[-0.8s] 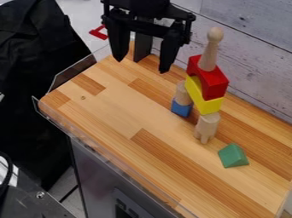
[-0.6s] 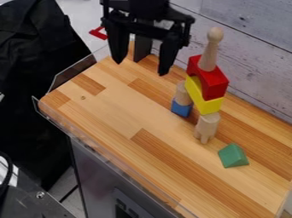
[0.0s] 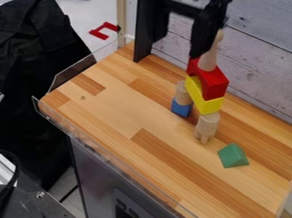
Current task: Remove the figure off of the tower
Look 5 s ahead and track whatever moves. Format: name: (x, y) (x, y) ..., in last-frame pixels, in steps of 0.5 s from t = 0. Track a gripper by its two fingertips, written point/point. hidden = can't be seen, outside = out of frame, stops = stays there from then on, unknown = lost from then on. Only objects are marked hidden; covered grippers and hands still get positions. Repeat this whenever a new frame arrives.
wooden peg figure: (210, 51) (210, 51) (210, 51) (210, 51) (210, 51) (209, 50) (175, 50) (133, 51) (107, 64) (104, 94) (97, 106)
black robot gripper: (156, 41)/(193, 58) (172, 9)/(207, 26) (183, 9)/(214, 26) (185, 22)/(216, 37) (189, 32)/(218, 47) (198, 39)/(217, 48) (167, 41)/(182, 48) (124, 43)/(139, 49) (97, 58)/(113, 63) (94, 91)/(109, 94) (88, 102)/(102, 105)

